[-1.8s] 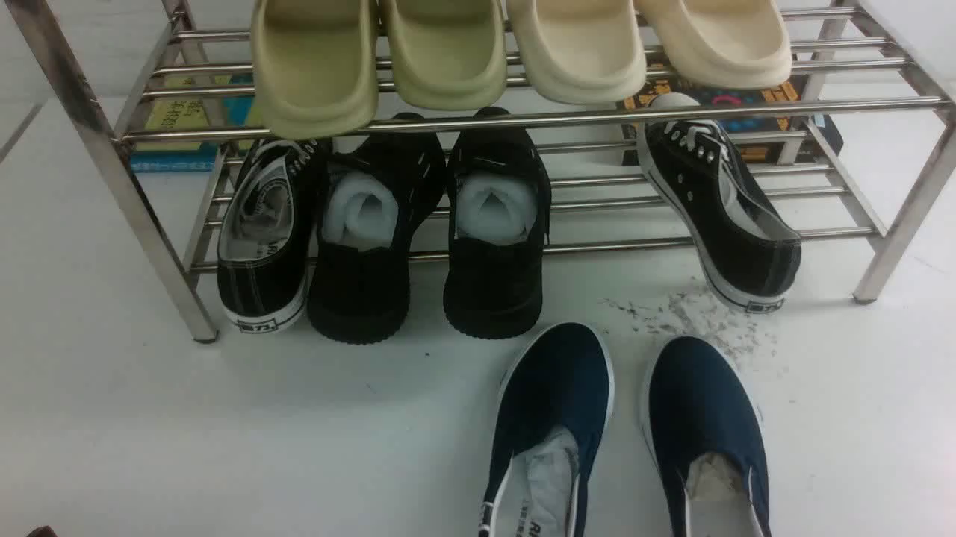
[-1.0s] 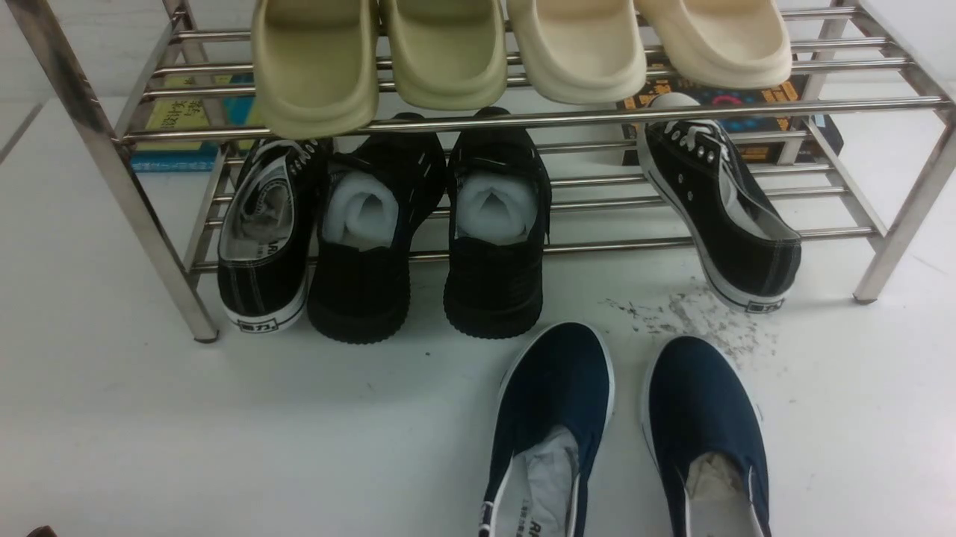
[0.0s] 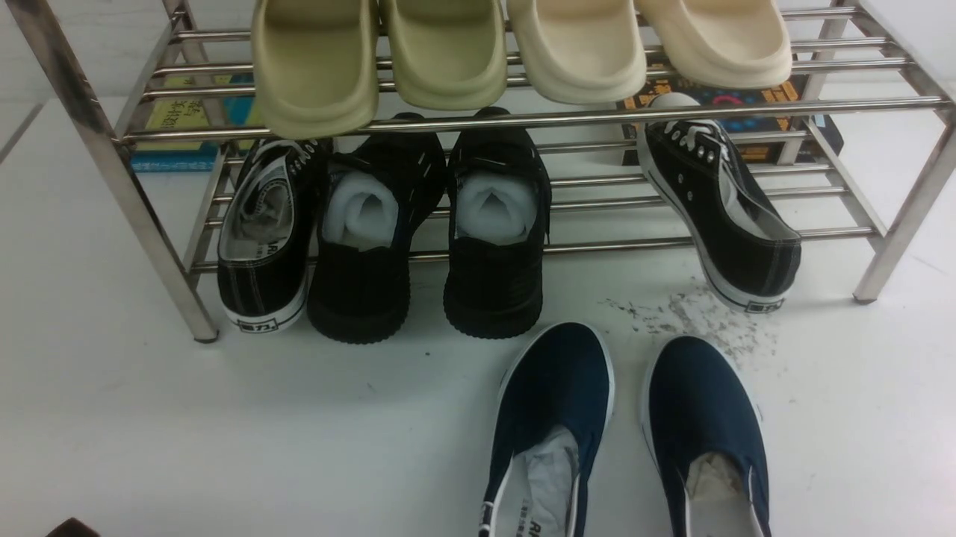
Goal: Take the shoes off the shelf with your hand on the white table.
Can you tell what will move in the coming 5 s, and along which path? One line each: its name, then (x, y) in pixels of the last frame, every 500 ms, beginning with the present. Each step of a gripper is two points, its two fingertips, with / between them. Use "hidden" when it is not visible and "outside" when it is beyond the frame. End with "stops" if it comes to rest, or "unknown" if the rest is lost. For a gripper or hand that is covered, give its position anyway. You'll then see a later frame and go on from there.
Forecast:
black canvas sneaker with white laces: (273, 224) (273, 224) (273, 224) (273, 224) (273, 221) (272, 214) (272, 213) (238, 224) (180, 274) (174, 428) (227, 476)
robot's left gripper: outside (75, 531)/(83, 507) (18, 459)/(19, 458) (109, 316)/(131, 308) (192, 226)/(249, 214) (208, 253)/(262, 244) (233, 268)/(239, 267) (206, 261)/(208, 261) (29, 284)/(32, 283) outside outside

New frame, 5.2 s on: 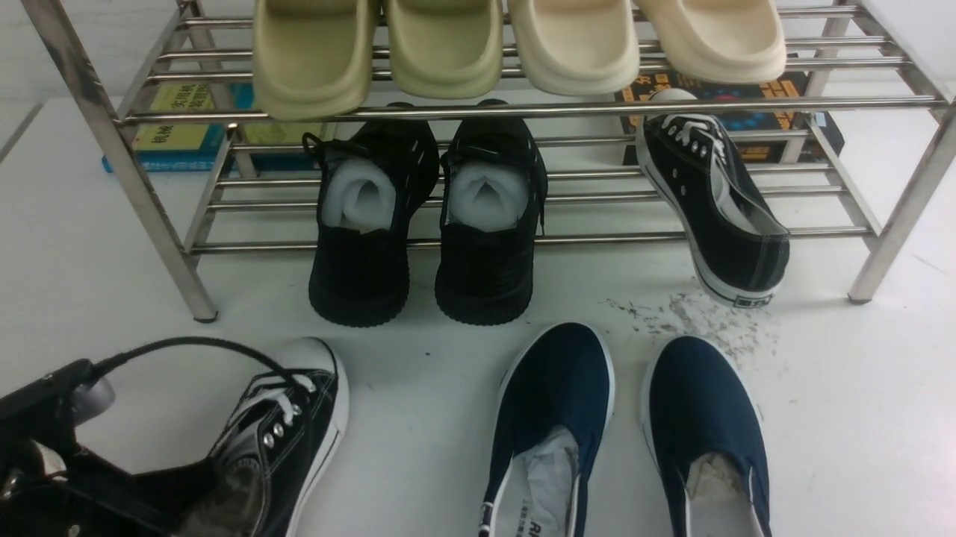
black canvas sneaker with white laces: (264, 467) (278, 450) stops
black canvas sneaker with white laces: (714, 200) (714, 200) (714, 200) (714, 200) (714, 200) (714, 200) (714, 200) (714, 200) (714, 200) (765, 224) (762, 314)
robot's left gripper: outside outside (147, 525)/(200, 500) (99, 472)/(158, 449) (88, 475)/(148, 453) (69, 474)/(131, 454) (64, 473)/(127, 453) (64, 467)/(127, 448) (56, 464)/(119, 446) stops
robot's right gripper: outside outside outside outside outside outside outside (735, 187)/(755, 185) (684, 203)/(723, 197) (707, 216)/(709, 215) (852, 249)/(854, 248)

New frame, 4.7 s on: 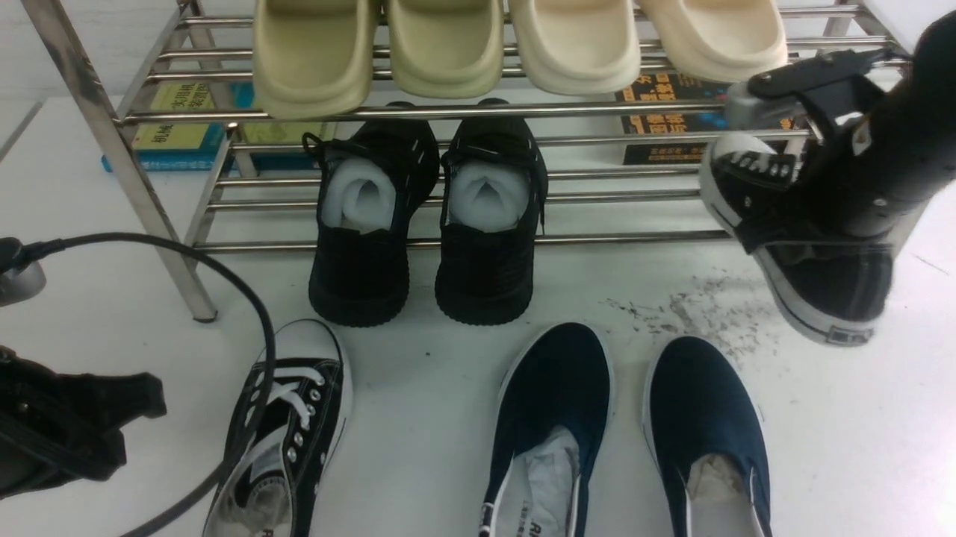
black canvas sneaker with white laces: (802, 239) (727, 380) (570, 472) (482, 455) (461, 450) (424, 460) (394, 441) (397, 432) (403, 436) stops
robot's left gripper: (59, 465)/(114, 449) (59, 465)/(114, 449) (63, 452)/(118, 436) (59, 451)/(113, 435) (58, 450)/(112, 434) (55, 449)/(109, 433) (35, 435)/(91, 420) outside/(37, 384) outside/(38, 388) outside/(43, 395) outside/(43, 396)
robot's right gripper: (765, 235)/(767, 235) (848, 280)/(851, 280) (489, 512)/(492, 511) (352, 477)/(357, 475) (364, 430)/(371, 427) (324, 508)/(333, 504) (310, 439)/(323, 436) (330, 431)/(356, 426) (294, 371)/(370, 343) (548, 139)/(551, 137) (892, 377)/(892, 377)

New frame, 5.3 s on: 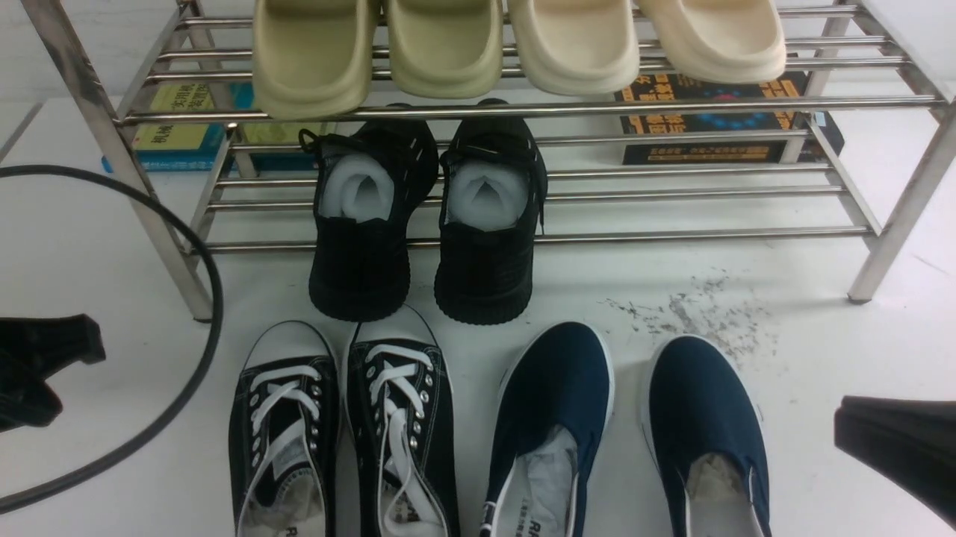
robot's left gripper: outside/(39, 404) outside/(23, 425) outside outside outside outside outside outside outside outside outside
robot's right gripper: (829, 429)/(829, 428) (829, 422)/(830, 421) (783, 508)/(784, 505) outside outside outside outside outside outside outside outside

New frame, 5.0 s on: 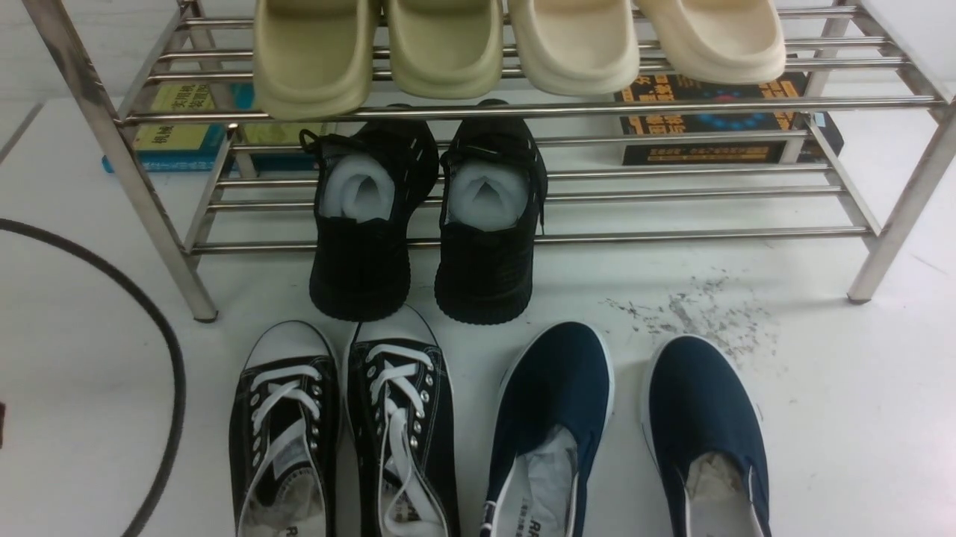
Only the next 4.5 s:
robot's left gripper: outside (15, 460)/(15, 460) (58, 461)/(61, 461) (78, 514)/(83, 514) outside outside stops

